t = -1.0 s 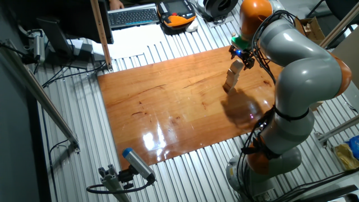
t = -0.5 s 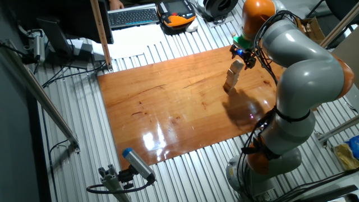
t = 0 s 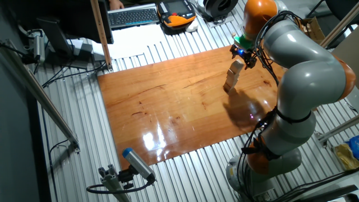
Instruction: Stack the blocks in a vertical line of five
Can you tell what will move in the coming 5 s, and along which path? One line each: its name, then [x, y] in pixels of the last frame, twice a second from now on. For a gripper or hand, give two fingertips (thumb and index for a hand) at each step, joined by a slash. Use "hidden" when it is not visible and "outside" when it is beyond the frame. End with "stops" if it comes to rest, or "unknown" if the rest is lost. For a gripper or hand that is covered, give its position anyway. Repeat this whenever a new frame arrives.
human hand: [123, 7]/[119, 9] [123, 7]/[119, 9] [123, 7]/[119, 9] [123, 7]/[119, 9] [123, 7]/[119, 9] [123, 7]/[119, 9] [123, 7]/[119, 9] [123, 7]/[119, 9] [123, 7]/[118, 9] [128, 7]/[124, 10] [133, 7]/[130, 11]
gripper: [233, 58]/[244, 68] [234, 61]/[241, 67] [234, 62]/[240, 67] [233, 62]/[238, 67] [233, 65]/[234, 67] [230, 68]/[230, 68] [225, 71]/[225, 71] [221, 72]/[221, 72] [219, 74]/[219, 74] [217, 75]/[217, 75] [215, 78]/[215, 78]

